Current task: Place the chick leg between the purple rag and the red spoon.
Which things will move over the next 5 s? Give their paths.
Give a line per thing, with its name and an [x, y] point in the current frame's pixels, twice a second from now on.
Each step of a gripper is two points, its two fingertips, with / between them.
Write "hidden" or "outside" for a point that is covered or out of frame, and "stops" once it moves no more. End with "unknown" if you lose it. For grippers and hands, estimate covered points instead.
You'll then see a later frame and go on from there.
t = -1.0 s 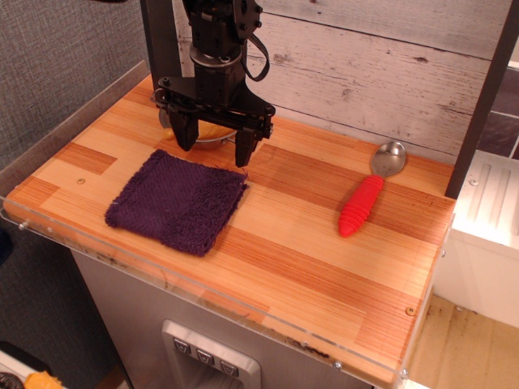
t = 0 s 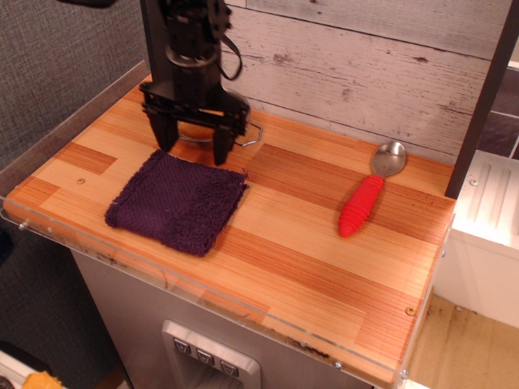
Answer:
orange toy chicken leg: [202, 123] [202, 123] [202, 123] [202, 123] [200, 124] [201, 119] [200, 116] [196, 112] [191, 106] [199, 95] [208, 84]
steel pot with two handles: [206, 118] [206, 118] [206, 118] [205, 117] [202, 117] [199, 113] [198, 111] [196, 109] [193, 105] stops
black robot gripper: [167, 150]/[219, 165] [159, 147]/[210, 158] [152, 131]/[204, 140] [154, 109]/[204, 118] [165, 122]/[209, 131] [161, 124]/[205, 133] [152, 120]/[198, 129] [160, 128]/[180, 133] [163, 129]/[178, 132] [170, 116]/[187, 120] [177, 103]/[195, 107]

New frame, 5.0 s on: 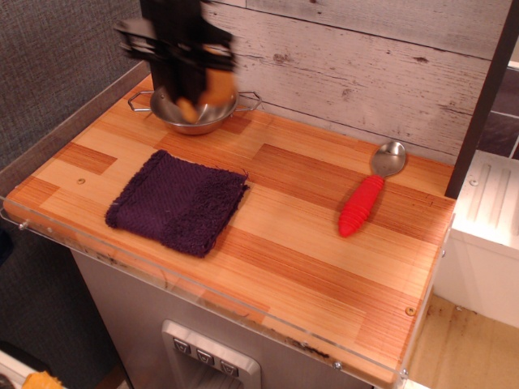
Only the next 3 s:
orange toy chicken leg: [208, 84] [276, 150] [298, 160] [288, 165] [273, 163] [286, 165] [298, 167]
black robot gripper: [177, 103]/[195, 107] [243, 166]/[260, 172] [266, 181]/[282, 186] [263, 178]/[293, 189] [240, 157]/[291, 174] [220, 148]/[272, 167] [200, 138]/[254, 159]

